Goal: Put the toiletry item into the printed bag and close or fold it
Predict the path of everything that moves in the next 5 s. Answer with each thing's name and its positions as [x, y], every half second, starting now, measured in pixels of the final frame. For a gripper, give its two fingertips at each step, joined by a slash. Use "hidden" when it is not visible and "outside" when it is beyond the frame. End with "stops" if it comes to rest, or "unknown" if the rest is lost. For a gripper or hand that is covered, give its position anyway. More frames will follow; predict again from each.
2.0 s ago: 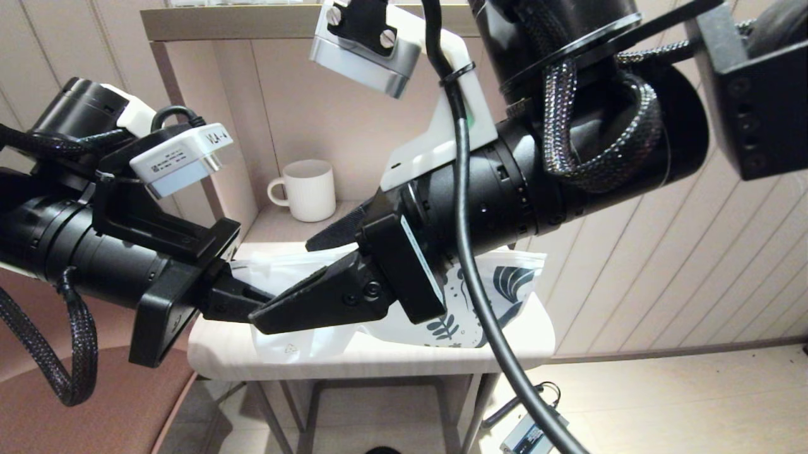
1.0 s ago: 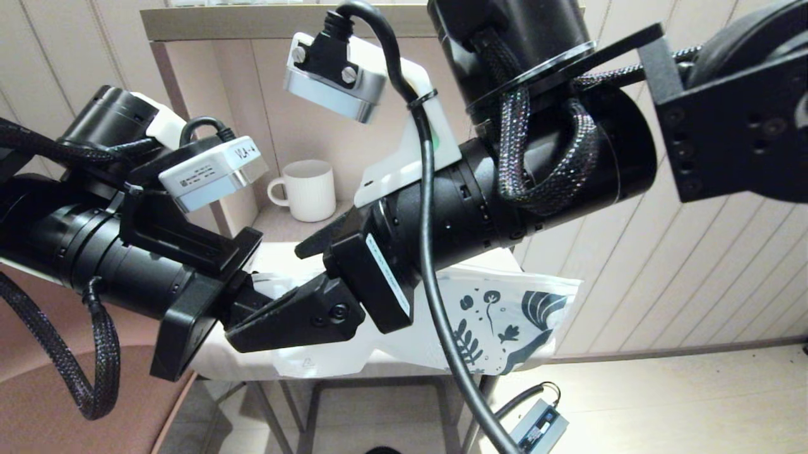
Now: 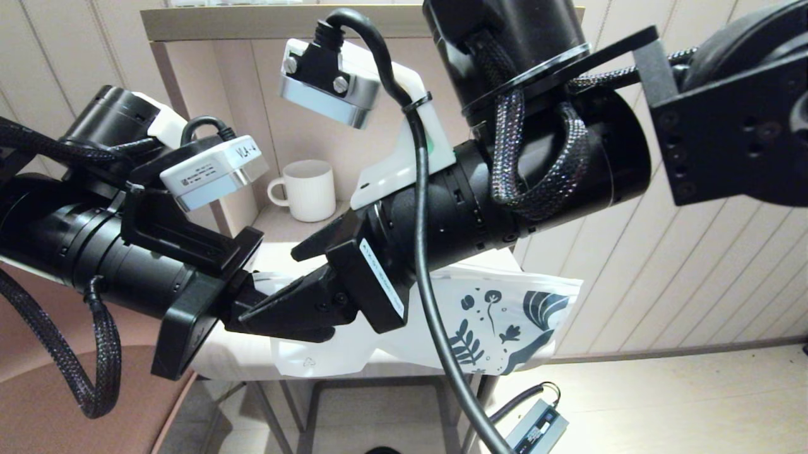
white zip bag with leaf print: [413, 319] [420, 323] [423, 330] [425, 336] [427, 343] [436, 353] [441, 357] [444, 358] [448, 361] [451, 364] [453, 366]
robot's left gripper: [329, 325]/[329, 327] [330, 324]/[329, 327] [331, 326]/[330, 328] [333, 327]/[332, 329] [333, 326]/[332, 328] [333, 325]/[332, 327] [331, 319]/[331, 321] [333, 307]/[333, 309] stops
robot's right gripper: [241, 320]/[295, 250] [271, 282]/[276, 276] [274, 282]/[278, 277] [301, 282]/[305, 277] [353, 290]/[356, 285] [421, 286]/[423, 281] [500, 313]/[500, 307] [579, 332]/[577, 326] [614, 343]/[612, 336] [621, 346]/[619, 340] [626, 348]/[623, 342]

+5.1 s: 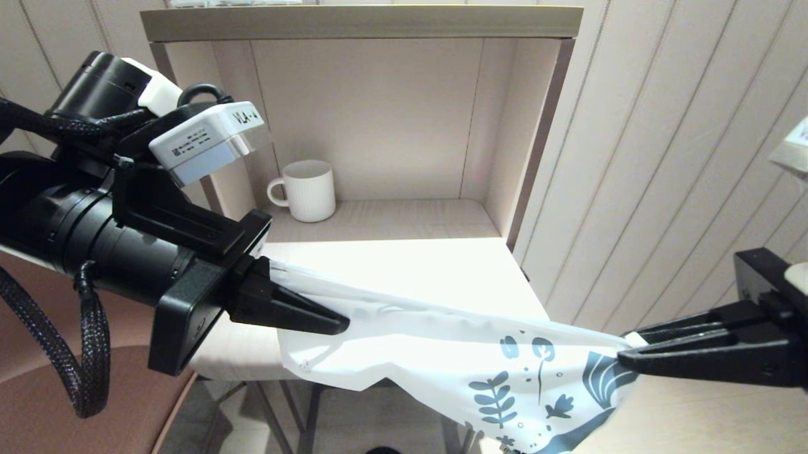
white zip bag with leaf print: [453, 366] [450, 359] [429, 302] [407, 242] [396, 221] [394, 233] [387, 237] [380, 227] [374, 233] [369, 239] [365, 243]
robot's left gripper: [337, 310]/[337, 313] [340, 312]/[340, 314] [348, 311]/[347, 313] [361, 223]/[361, 223] [366, 215]/[366, 216] [364, 221]/[367, 222] [363, 212]/[364, 213] [357, 202]/[358, 202] [349, 197]/[369, 201] [322, 259]/[324, 260] [75, 369]/[76, 371]
robot's right gripper: [624, 349]/[622, 343] [614, 356]/[604, 320] [638, 359]/[618, 285] [709, 317]/[686, 259] [698, 307]/[698, 305] [688, 317]/[687, 315] [685, 329]/[684, 327] [682, 334]/[681, 331] [688, 342]/[687, 339] [714, 347]/[712, 344] [788, 391]/[788, 389]

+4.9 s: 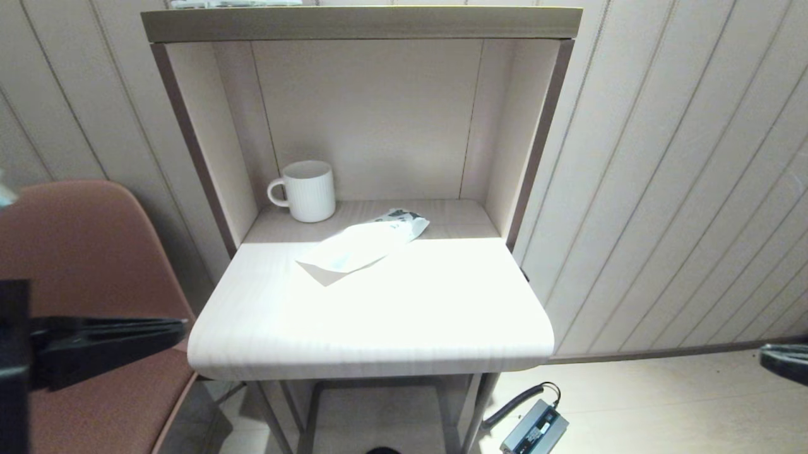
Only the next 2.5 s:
robot's left gripper: [179, 324]/[180, 326] outside outside outside outside outside
robot's right gripper: [765, 354]/[764, 351] outside outside outside outside outside

